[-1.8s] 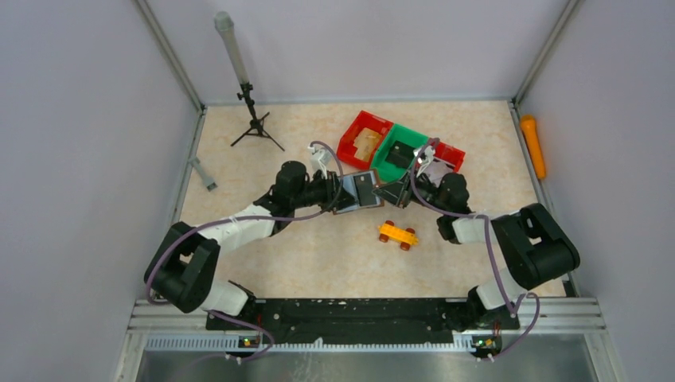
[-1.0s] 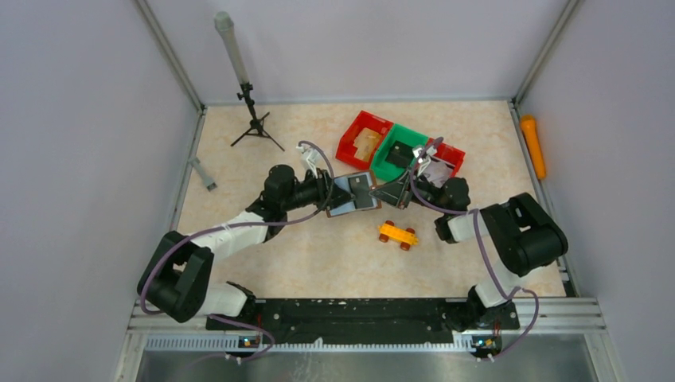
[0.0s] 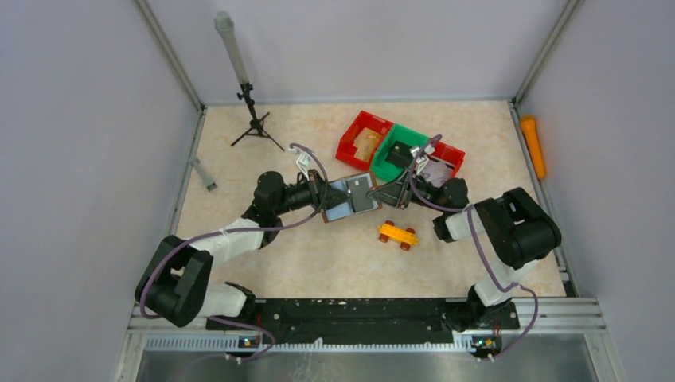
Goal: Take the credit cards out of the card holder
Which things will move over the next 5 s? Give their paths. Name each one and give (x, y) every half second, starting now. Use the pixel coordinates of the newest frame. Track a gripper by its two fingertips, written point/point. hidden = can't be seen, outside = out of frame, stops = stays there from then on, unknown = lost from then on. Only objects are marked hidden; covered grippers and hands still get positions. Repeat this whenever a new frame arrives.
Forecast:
brown card holder with blue sleeves: (350, 197) (352, 195) (354, 194) (357, 193) (356, 194) (358, 194) (360, 193) (364, 189) (363, 191) (351, 200) (345, 209)
black credit card: (360, 194) (358, 193) (358, 193) (358, 193) (358, 193) (359, 193) (360, 193) (351, 188) (339, 180) (330, 179) (330, 181)
robot's left gripper: (352, 195)/(352, 195) (349, 193)/(349, 193) (348, 194)/(349, 194) (350, 195)/(355, 196) (355, 197)/(356, 197) (356, 197)/(356, 197) (356, 196)/(356, 196) (354, 194)/(354, 194) (337, 185)/(337, 185) (328, 184)/(328, 184) (327, 184)/(327, 184)
robot's right gripper: (367, 193)/(367, 192) (370, 191)/(370, 190) (370, 190)/(370, 190) (370, 190)/(370, 190) (370, 191)/(370, 191) (375, 189)/(376, 189) (378, 189)/(379, 189) (383, 186)/(383, 186) (380, 187)/(380, 187) (360, 193)/(360, 193) (352, 205)/(358, 205)

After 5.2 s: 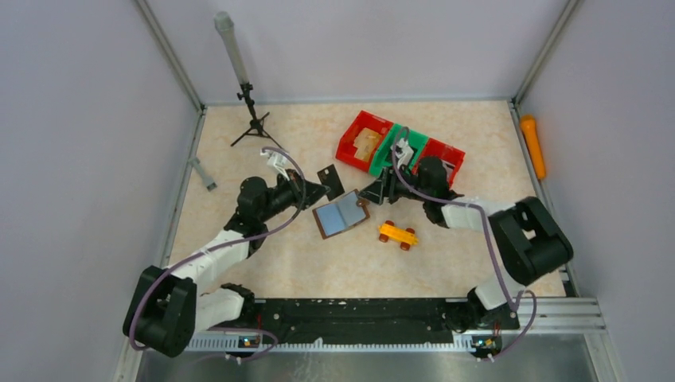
black credit card: (330, 183) (340, 187) (350, 192) (351, 193) (360, 184) hidden hidden hidden hidden hidden hidden
robot's left gripper: (330, 187)/(330, 187) (342, 195)/(342, 195) (348, 197)/(348, 197) (350, 198)/(350, 198) (340, 194)/(346, 195) (328, 190)/(338, 191) stops
robot's right gripper: (358, 194)/(366, 190) (361, 194)/(368, 187) (359, 196)/(362, 190) (359, 195)/(359, 194) (361, 194)/(361, 194) (385, 163)/(385, 163) (402, 152)/(402, 152) (402, 150)/(402, 150) (406, 144)/(406, 144) stops

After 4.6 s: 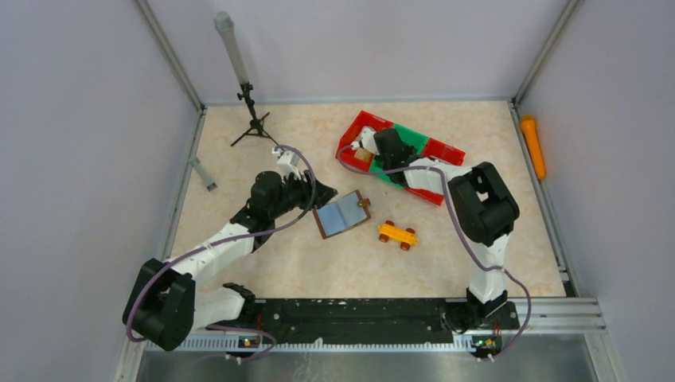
brown card holder with blue sleeves: (342, 214) (342, 214) (342, 214) (342, 214) (340, 214) (338, 213) (345, 207) (353, 198) stops
robot's left gripper: (327, 190)/(336, 191) (327, 190)/(336, 191) (326, 191)/(336, 192) (327, 191)/(336, 192) (327, 194)/(336, 193) (330, 199)/(339, 198) (327, 197)/(339, 196) (334, 198)/(344, 195) (348, 203)/(348, 203) (351, 202)/(351, 202) (344, 205)/(344, 205)
robot's right gripper: (405, 148)/(405, 148) (402, 150)/(406, 143) (390, 151)/(397, 141) (354, 177)/(379, 161) (356, 209)/(379, 201) (351, 210)/(352, 210) (375, 199)/(375, 199) (377, 189)/(377, 189) (368, 197)/(368, 197) (362, 198)/(362, 198) (361, 201)/(366, 201)

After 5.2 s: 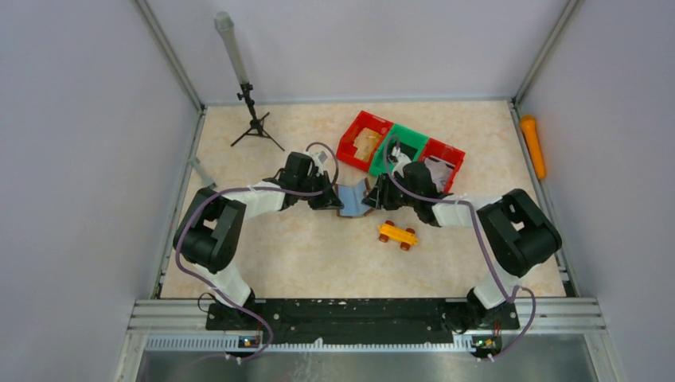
robot's right gripper: (363, 201)/(371, 201) (370, 195)/(376, 195) (360, 206)/(364, 205) (364, 204)/(374, 201) (369, 197)/(376, 196) (369, 199)/(372, 198) (353, 215)/(363, 210) (353, 212)/(368, 205) (362, 201)/(372, 199) stops

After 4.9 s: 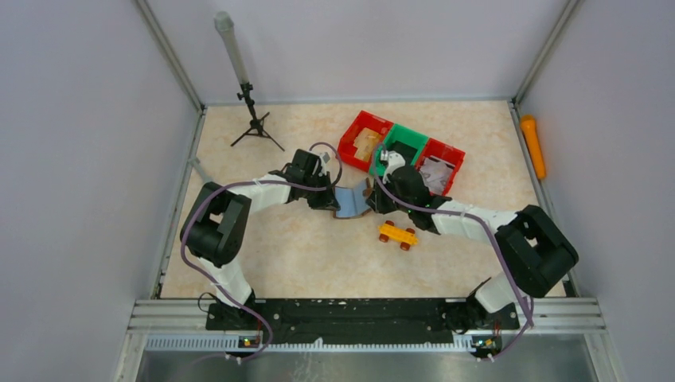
robot's right gripper: (367, 200)/(370, 200) (368, 203)/(373, 201) (363, 206)/(368, 205) (355, 209)/(366, 206) (360, 205)/(374, 201) (358, 210)/(370, 207) (349, 212)/(360, 208) (343, 215)/(353, 209) (349, 209)/(358, 202) (360, 205)/(370, 202) (366, 205)/(377, 203)

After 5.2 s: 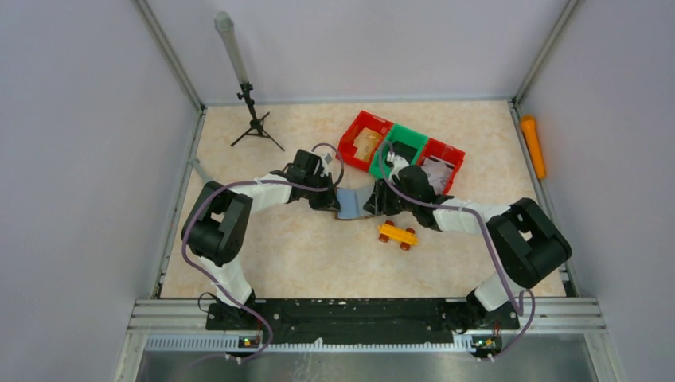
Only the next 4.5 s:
robot's right gripper: (365, 207)/(374, 205) (351, 213)/(359, 210) (346, 213)/(355, 210) (346, 213)/(354, 211) (345, 213)/(353, 211) (347, 214)/(354, 212) (368, 194)/(381, 192) (374, 205)/(383, 204) (369, 214)/(378, 213) (367, 211)/(375, 210)

